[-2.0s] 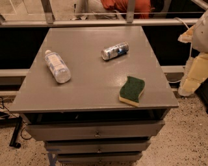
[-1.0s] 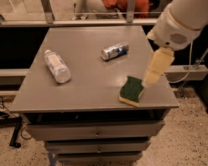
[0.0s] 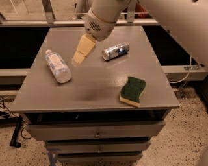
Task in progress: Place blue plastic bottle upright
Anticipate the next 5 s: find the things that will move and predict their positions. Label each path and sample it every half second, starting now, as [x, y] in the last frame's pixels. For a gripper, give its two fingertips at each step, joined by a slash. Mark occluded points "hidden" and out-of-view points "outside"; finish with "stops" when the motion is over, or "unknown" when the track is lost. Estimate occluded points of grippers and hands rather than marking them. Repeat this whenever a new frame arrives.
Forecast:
clear plastic bottle with blue label: [58, 67] [58, 67] [58, 67] [58, 67] [58, 67] [58, 67] [58, 67] [58, 67] [58, 67] [57, 64] [54, 55]
robot gripper with yellow fingers: [74, 65]/[94, 35] [68, 63]/[96, 40] [60, 64]/[89, 41] [41, 62]/[76, 45] [23, 62]/[63, 47] [18, 66]/[58, 49] [23, 71]/[60, 50] [30, 73]/[66, 52] [38, 74]/[67, 55] [46, 67]/[61, 55] [44, 58]/[58, 46]

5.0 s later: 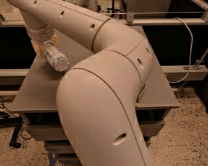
clear plastic bottle with blue label: [54, 55] [51, 44] [52, 37] [50, 39] [48, 36] [47, 33] [47, 32] [49, 33] [48, 35] [49, 36] [51, 38]
robot gripper with yellow fingers: [44, 58]/[58, 46] [41, 46]/[54, 35] [40, 37]/[52, 29] [37, 38]/[47, 28] [34, 35]/[43, 25] [32, 33]/[42, 22] [33, 32]/[44, 19] [35, 33]/[46, 19] [35, 34]/[47, 21] [36, 35]/[48, 22] [39, 37]/[50, 23]

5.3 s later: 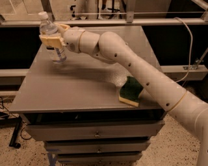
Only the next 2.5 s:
clear plastic bottle with blue label: [53, 39] [53, 42] [53, 44] [54, 45] [55, 46] [54, 47]
robot gripper with yellow fingers: [40, 38]/[52, 24] [41, 40]/[53, 27] [41, 43]/[53, 29] [42, 45]/[54, 30] [44, 47]/[56, 31] [43, 53]/[61, 31]

